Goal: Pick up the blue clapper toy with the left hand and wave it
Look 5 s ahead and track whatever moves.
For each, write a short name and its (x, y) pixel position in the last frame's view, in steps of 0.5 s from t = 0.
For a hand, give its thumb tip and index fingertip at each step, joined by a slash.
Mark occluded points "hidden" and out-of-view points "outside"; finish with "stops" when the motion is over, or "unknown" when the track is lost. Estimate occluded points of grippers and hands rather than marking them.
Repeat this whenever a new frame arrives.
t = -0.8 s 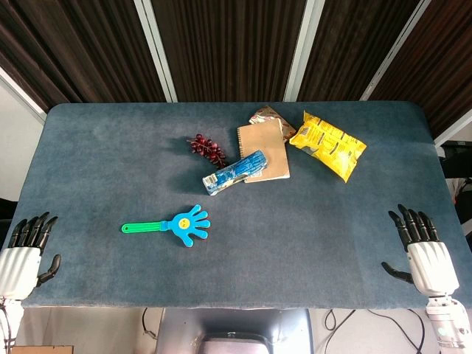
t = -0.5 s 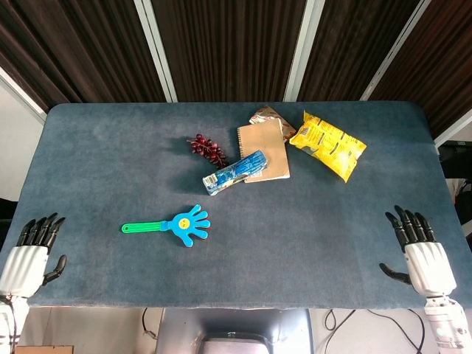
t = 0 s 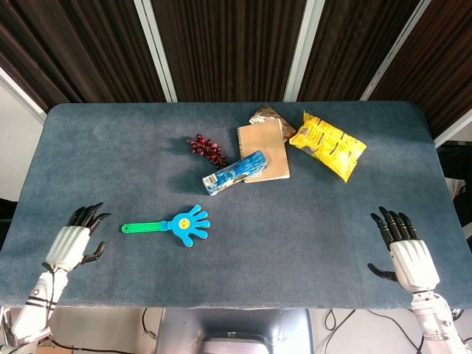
blue hand-shaped clapper toy: (173, 226) (173, 226) (173, 226) (173, 225) (174, 222) (175, 215) (168, 202) (173, 214) (165, 210) (150, 197) (155, 200)
left robot hand: (103, 243)/(110, 214) (141, 235)/(149, 213) (152, 234)/(160, 215) (161, 232)/(168, 217) (162, 228)/(168, 216) (164, 224)/(168, 211) (159, 216)/(162, 201) (162, 226)/(167, 211) (156, 224)/(160, 208) (142, 213)/(145, 197) (145, 213)/(150, 198)
right robot hand: (368, 265)/(371, 214) (367, 266)/(369, 215) (367, 267)/(369, 216) (367, 269)/(368, 217) (364, 272)/(365, 220) stops

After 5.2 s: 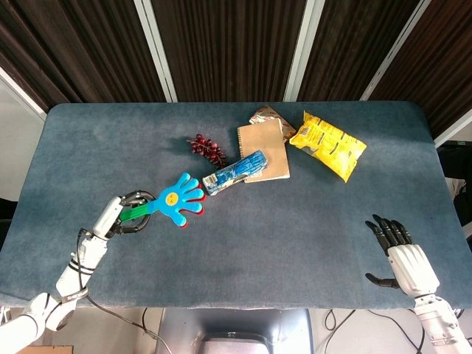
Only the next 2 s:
blue hand-shaped clapper toy: (162, 204) (131, 181) (167, 216) (167, 223) (168, 223)
left robot hand: (149, 214)/(156, 200) (123, 203)/(128, 187) (155, 225)/(161, 212) (154, 229)/(162, 217) (138, 232)/(142, 200)

